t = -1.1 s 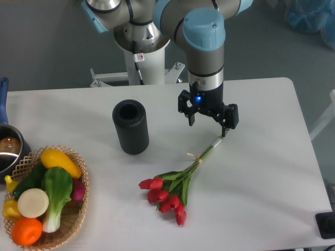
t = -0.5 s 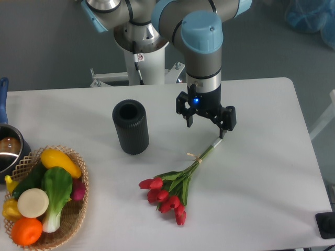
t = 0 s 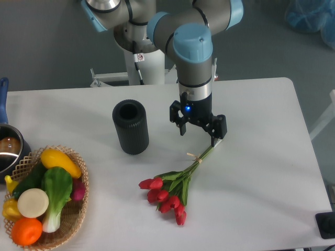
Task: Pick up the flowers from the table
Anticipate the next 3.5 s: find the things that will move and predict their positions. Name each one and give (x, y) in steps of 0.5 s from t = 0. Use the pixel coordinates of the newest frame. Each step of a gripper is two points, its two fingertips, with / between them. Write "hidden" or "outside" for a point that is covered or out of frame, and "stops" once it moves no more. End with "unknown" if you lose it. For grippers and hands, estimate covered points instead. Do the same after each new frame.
bouquet of red tulips: (178, 182) (178, 182) (178, 182) (178, 182) (179, 183) (182, 185) (187, 181) (195, 171)
gripper: (213, 145)/(184, 135) (208, 156)/(181, 145) (202, 160)/(178, 149) (199, 173)/(176, 161) (199, 187)/(175, 175) (187, 185)/(184, 183) (194, 179)/(194, 179) (198, 166)/(198, 166)

